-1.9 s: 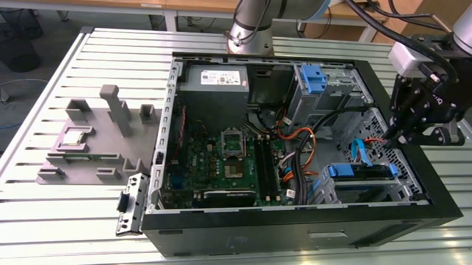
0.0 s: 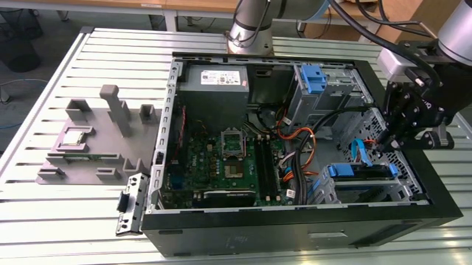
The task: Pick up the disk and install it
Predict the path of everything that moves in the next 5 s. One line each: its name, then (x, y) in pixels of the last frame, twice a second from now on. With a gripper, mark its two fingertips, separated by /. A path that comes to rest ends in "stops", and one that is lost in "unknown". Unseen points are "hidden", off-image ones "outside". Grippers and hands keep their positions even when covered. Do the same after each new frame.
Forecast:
gripper: (382, 143)/(386, 150) (379, 144)/(382, 150) (377, 144)/(380, 150) (377, 144)/(380, 150) (378, 145)/(379, 149) (378, 145)/(379, 149) (379, 148)/(381, 151) (382, 153)/(383, 156) (381, 153)/(382, 156) (382, 156)/(383, 159) (381, 158)/(382, 161)

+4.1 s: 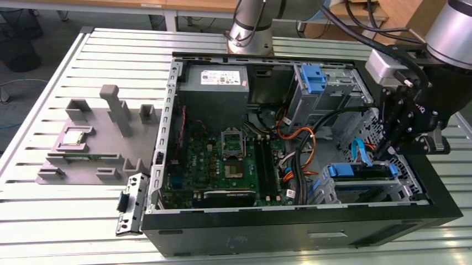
gripper: (380, 153)/(382, 156) (382, 157)/(383, 160) (380, 158)/(382, 161) (379, 160)/(381, 163) (378, 161)/(380, 164) stops

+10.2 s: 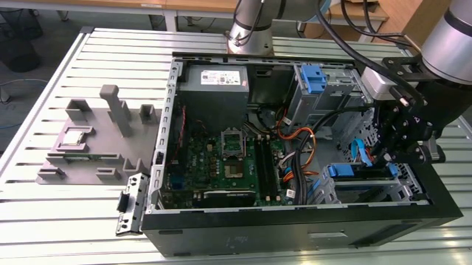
gripper: (375, 154)/(378, 161) (374, 155)/(378, 162) (375, 154)/(378, 161) (377, 151)/(381, 158) (381, 148)/(385, 155) (382, 146)/(386, 154) (382, 146)/(386, 154) (384, 150)/(384, 150) stops

